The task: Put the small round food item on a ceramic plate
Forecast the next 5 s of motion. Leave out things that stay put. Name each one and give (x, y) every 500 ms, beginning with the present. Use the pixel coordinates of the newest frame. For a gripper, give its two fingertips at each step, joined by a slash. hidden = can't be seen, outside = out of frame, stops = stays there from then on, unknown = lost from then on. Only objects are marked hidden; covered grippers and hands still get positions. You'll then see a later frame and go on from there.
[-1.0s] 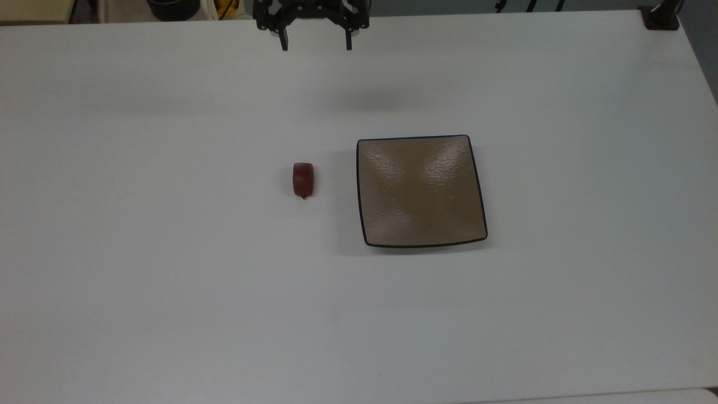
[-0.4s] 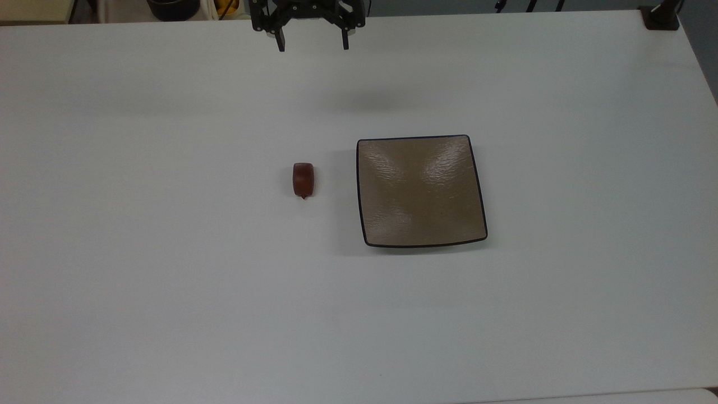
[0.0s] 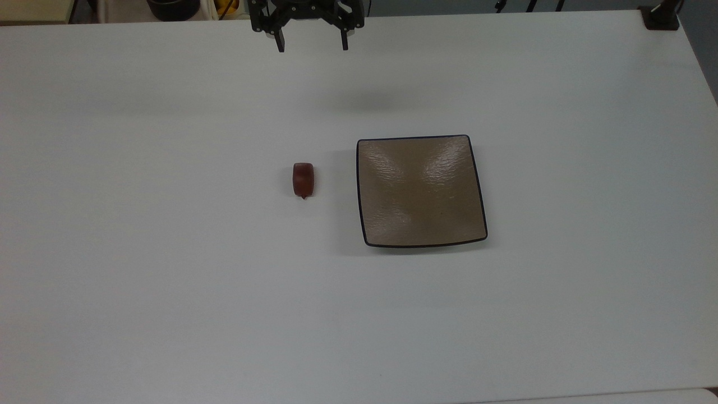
small reddish-brown food item: (303, 180) (303, 180) (303, 180) (303, 180) (303, 180) (306, 181) (299, 182) (298, 158) (342, 158) (404, 174) (425, 185)
gripper: (282, 48)/(343, 45) (278, 90)/(337, 88) (274, 132)/(328, 132) (280, 161)/(330, 159) (284, 174)/(331, 173) (295, 177)/(318, 176) (291, 182)/(311, 182) (287, 158)/(308, 159) (330, 157)/(352, 158) (396, 171)/(417, 170) (397, 180)/(443, 178)

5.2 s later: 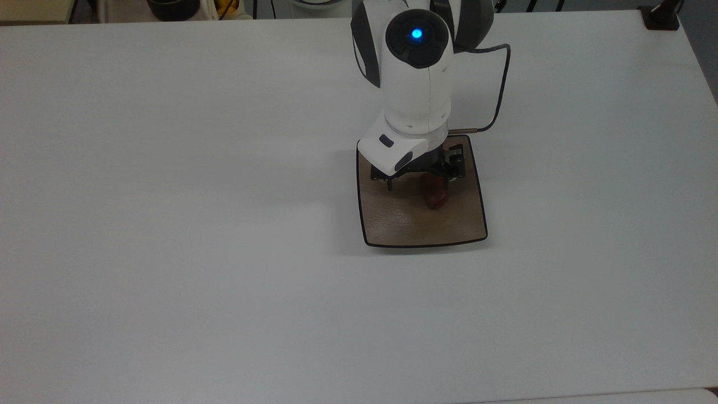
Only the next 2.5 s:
gripper: (395, 181)/(446, 179) (380, 165)/(433, 163) (321, 111)/(375, 107) (299, 69)/(354, 66) (291, 50)/(348, 47) (288, 44)/(346, 38)

